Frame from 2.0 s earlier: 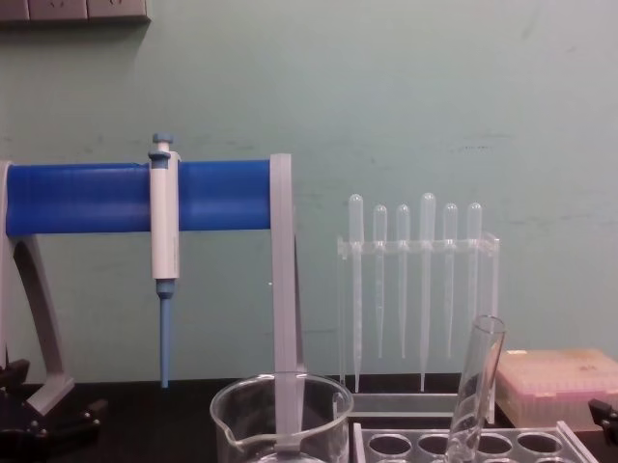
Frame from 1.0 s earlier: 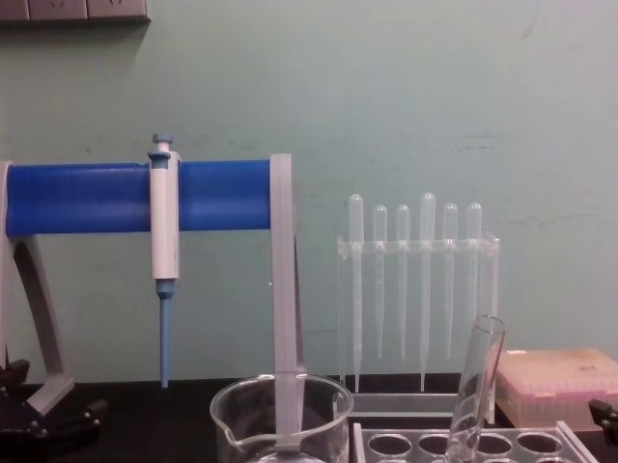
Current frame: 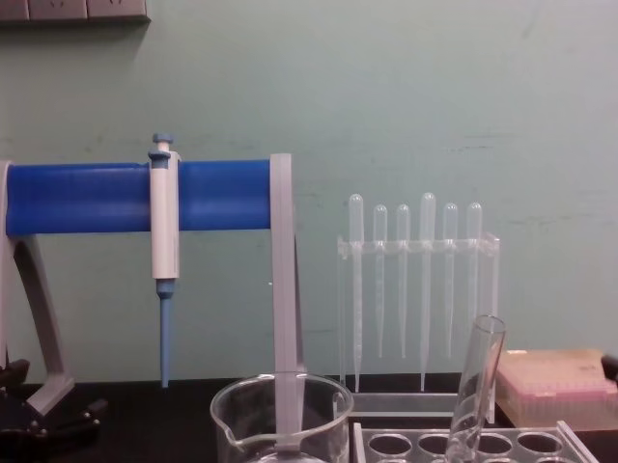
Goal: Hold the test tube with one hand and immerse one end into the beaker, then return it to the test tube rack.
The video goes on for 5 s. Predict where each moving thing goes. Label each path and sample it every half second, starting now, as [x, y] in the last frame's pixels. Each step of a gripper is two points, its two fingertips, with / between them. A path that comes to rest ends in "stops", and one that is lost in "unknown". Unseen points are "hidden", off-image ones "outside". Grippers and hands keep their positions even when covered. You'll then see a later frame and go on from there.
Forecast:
glass test tube: [466, 425] [466, 425] [466, 425] [466, 425] [466, 425] [466, 425] [466, 425] [465, 426] [463, 426] [463, 408] [465, 365]
robot's right gripper: [612, 367]/outside [615, 338]/outside [563, 419]/[612, 354] [496, 423]/[543, 364] [445, 409]/[495, 354] [416, 412]/[470, 357] [415, 410]/[470, 356] [424, 397]/[459, 364] [439, 387]/[453, 373] [442, 376]/[455, 363] [445, 312]/[456, 301]

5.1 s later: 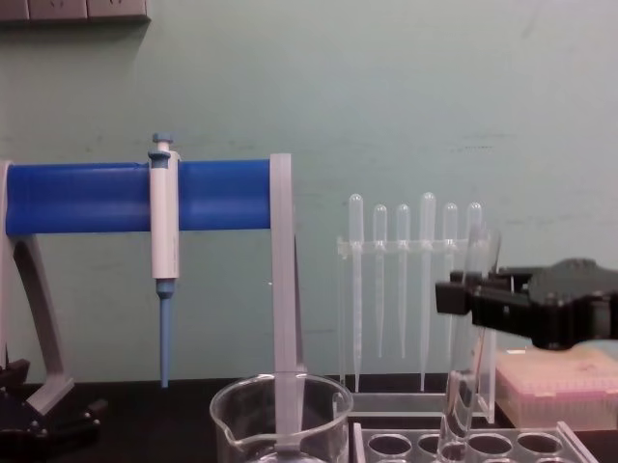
glass test tube: [465, 356] [468, 312] [472, 284] stops
robot's right gripper: [445, 298]/[456, 288] [448, 245]/[457, 237] [449, 221]/[457, 215] stops

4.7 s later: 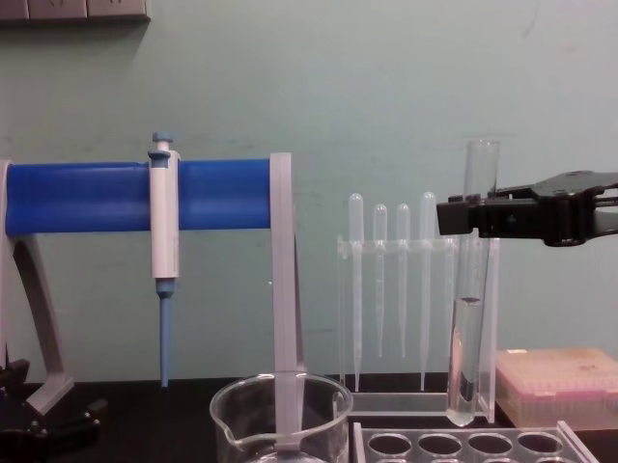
glass test tube: [471, 284] [471, 284] [471, 284] [471, 284] [471, 284] [471, 284] [471, 284] [471, 284] [450, 258] [388, 227] [322, 221]
robot's right gripper: [448, 223]/[457, 215] [448, 223]/[457, 215] [448, 222]/[457, 215] [448, 222]/[457, 215] [448, 223]/[457, 215] [448, 223]/[457, 215] [448, 222]/[457, 215] [448, 222]/[457, 215] [439, 206]/[447, 199] [362, 156]/[371, 152] [295, 154]/[305, 151]

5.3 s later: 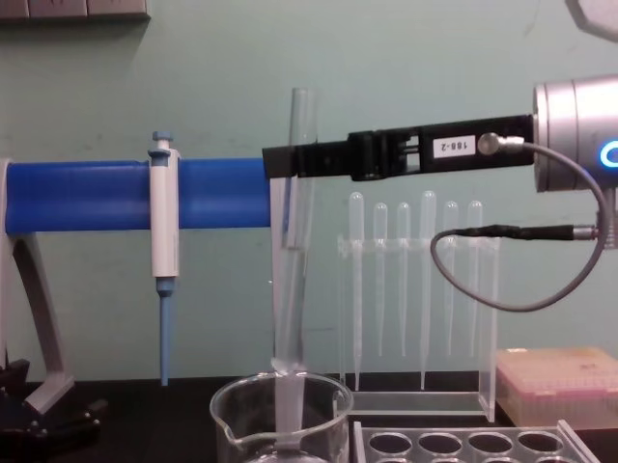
glass test tube: [295, 232] [294, 269] [292, 317] [287, 355] [290, 378] [291, 394] [291, 398] stops
robot's right gripper: [273, 168]/[284, 165] [272, 204]/[283, 201] [268, 255]/[279, 248] [259, 301]/[270, 292] [260, 341]/[271, 330] [264, 355]/[275, 343] [262, 364]/[273, 352] stops

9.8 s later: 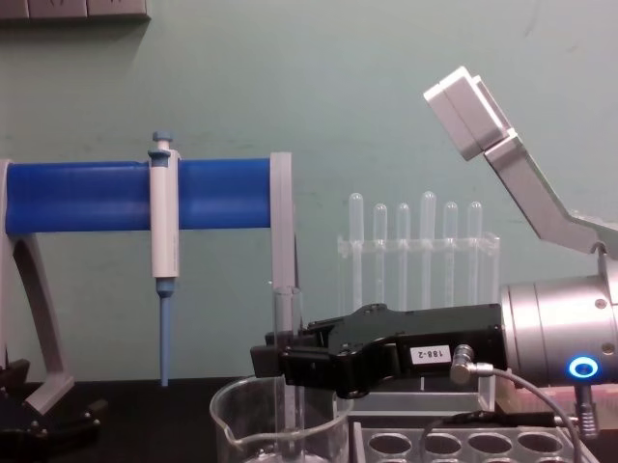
glass test tube: [290, 401] [289, 392] [288, 320] [297, 218] [381, 214] [427, 261] [472, 307] [484, 343] [473, 349] [463, 374] [461, 395]
robot's right gripper: [262, 362]/[273, 350] [261, 347]/[272, 335] [259, 262]/[271, 253] [269, 156]/[281, 149] [357, 149]/[368, 142] [441, 212]/[451, 203] [465, 254]/[476, 244] [462, 284]/[473, 274] [452, 292]/[462, 282] [439, 324]/[449, 313] [435, 349]/[446, 337]

